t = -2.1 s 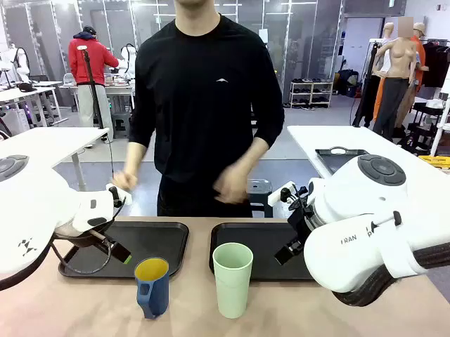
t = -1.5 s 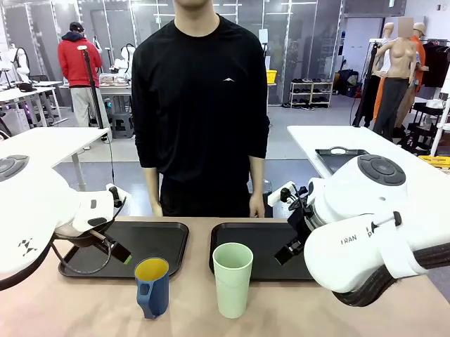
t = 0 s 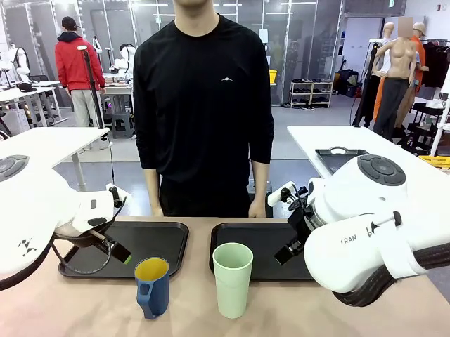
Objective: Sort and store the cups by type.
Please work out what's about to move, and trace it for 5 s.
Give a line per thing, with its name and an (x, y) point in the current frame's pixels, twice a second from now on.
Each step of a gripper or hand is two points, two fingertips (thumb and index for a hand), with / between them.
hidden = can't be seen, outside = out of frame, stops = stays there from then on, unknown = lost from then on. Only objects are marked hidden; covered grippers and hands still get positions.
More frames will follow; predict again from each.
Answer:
hand on the right: (250, 220)/(255, 227) (250, 220)/(255, 227) (250, 220)/(255, 227) (250, 220)/(255, 227) (248, 219)/(253, 226) (247, 218)/(252, 225) (236, 210)/(245, 225) (225, 201)/(237, 224) (214, 193)/(229, 223) stops
robot's left gripper: (127, 260)/(105, 244) (125, 245)/(102, 230) (120, 219)/(91, 205) (121, 221)/(92, 206) (94, 224)/(64, 214) (81, 240)/(52, 234) (85, 233)/(57, 227) stops
robot's right gripper: (303, 242)/(280, 259) (305, 226)/(280, 245) (316, 188)/(284, 210) (314, 191)/(282, 213) (343, 199)/(310, 213) (363, 227)/(331, 233) (357, 225)/(326, 229) stops

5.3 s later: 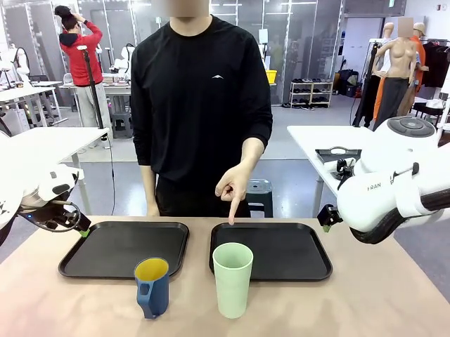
robot's right gripper: (357, 225)/(326, 229) (364, 220)/(333, 228) (373, 218)/(352, 239) (384, 224)/(378, 253) (367, 218)/(374, 250) (361, 220)/(370, 251) (351, 228)/(361, 260) (324, 250)/(336, 280) (309, 269)/(320, 299) (294, 271)/(301, 300) (281, 265)/(290, 295)

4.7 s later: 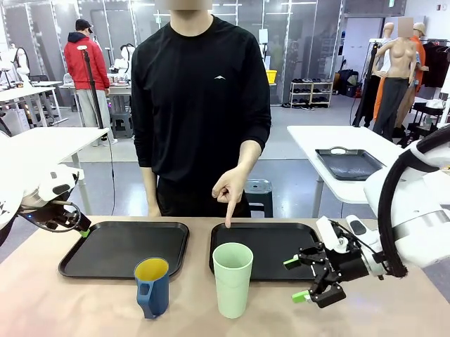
hand on the right: (214, 197)/(228, 227) (214, 197)/(228, 227) (214, 196)/(228, 227) (213, 196)/(226, 227) (211, 196)/(223, 228) (212, 197)/(224, 228) (212, 197)/(225, 228) (213, 197)/(225, 229) (213, 197)/(225, 229) (212, 198)/(224, 229) (234, 206)/(240, 211)
robot's right gripper: (286, 269)/(293, 299) (279, 261)/(289, 289) (278, 258)/(287, 285) (275, 258)/(285, 285) (256, 261)/(265, 288) (244, 267)/(254, 293) (235, 268)/(244, 294) (226, 270)/(234, 296) (219, 273)/(227, 297) (216, 278)/(221, 294) (216, 270)/(223, 292)

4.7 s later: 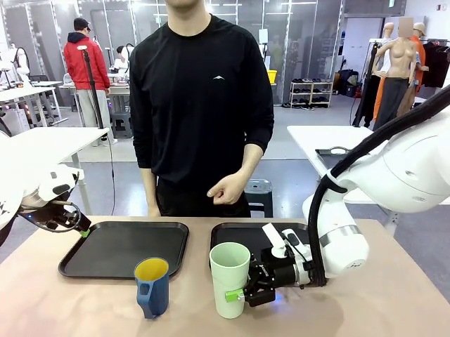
light green cup: (229, 278) (228, 267) (227, 264) (226, 264) (226, 264) (226, 264) (226, 264) (226, 264) (226, 263) (208, 234) (179, 217)
hand on the left: (159, 222)/(155, 230) (160, 223)/(157, 231) (160, 222)/(156, 230) (160, 221)/(156, 229) (158, 218)/(152, 227) (136, 87)/(132, 78) (145, 161)/(131, 180) (146, 192)/(134, 219) (150, 194)/(137, 220) stops
hand on the right: (208, 195)/(214, 201) (251, 213)/(257, 217) (246, 217)/(252, 222) (243, 218)/(249, 225) (242, 218)/(248, 225) (241, 219)/(246, 226) (240, 212)/(243, 217) (243, 207)/(245, 211) (240, 213)/(243, 217) (247, 213)/(251, 219) (247, 213)/(252, 219)
robot's right gripper: (216, 277)/(221, 294) (215, 263)/(221, 285) (212, 258)/(219, 283) (213, 259)/(220, 284) (213, 259)/(220, 284) (213, 259)/(220, 284) (213, 259)/(220, 284) (213, 259)/(220, 284) (213, 258)/(220, 282) (199, 232)/(204, 254) (170, 216)/(173, 232)

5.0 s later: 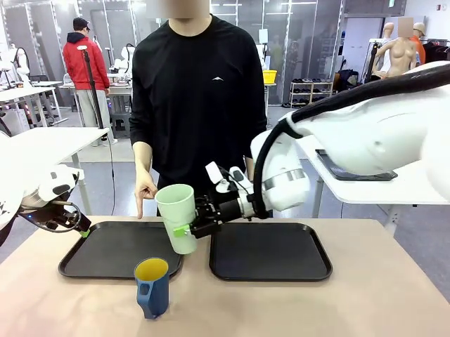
light green cup: (179, 217) (148, 217) (140, 223) (137, 226) (140, 227) (145, 228) stops
hand on the left: (153, 193)/(140, 218) (153, 193)/(140, 218) (153, 194)/(140, 219) (153, 194)/(141, 219) (154, 195)/(141, 219) (155, 195)/(141, 220) (156, 195)/(142, 220) (156, 199)/(144, 218) (159, 208)/(153, 220) (160, 213)/(157, 223) (160, 213)/(157, 223)
robot's right gripper: (170, 216)/(173, 232) (140, 216)/(142, 230) (127, 224)/(128, 239) (130, 225)/(131, 240) (134, 225)/(134, 241) (139, 227)/(138, 242) (143, 226)/(142, 243) (146, 225)/(145, 242) (158, 222)/(156, 238) (174, 217)/(171, 230) (176, 218)/(173, 231)

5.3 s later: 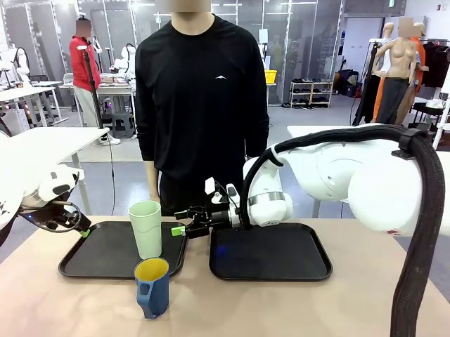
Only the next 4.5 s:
hand on the left: (160, 213)/(157, 223) (160, 213)/(157, 223) (160, 213)/(157, 223) (160, 212)/(157, 222) (145, 162)/(140, 166) (129, 71)/(117, 60) (140, 90)/(131, 89) (149, 178)/(149, 217) (153, 185)/(150, 225) (150, 188)/(146, 229)
hand on the right: (250, 213)/(255, 218) (250, 213)/(255, 218) (250, 213)/(255, 218) (249, 213)/(254, 218) (247, 214)/(253, 219) (247, 215)/(252, 219) (245, 212)/(250, 217) (243, 208)/(246, 213) (249, 210)/(253, 214) (249, 214)/(254, 218)
robot's right gripper: (175, 217)/(172, 231) (175, 217)/(172, 231) (193, 223)/(188, 240) (226, 240)/(218, 261) (267, 246)/(258, 271) (299, 243)/(292, 271) (306, 240)/(302, 267) stops

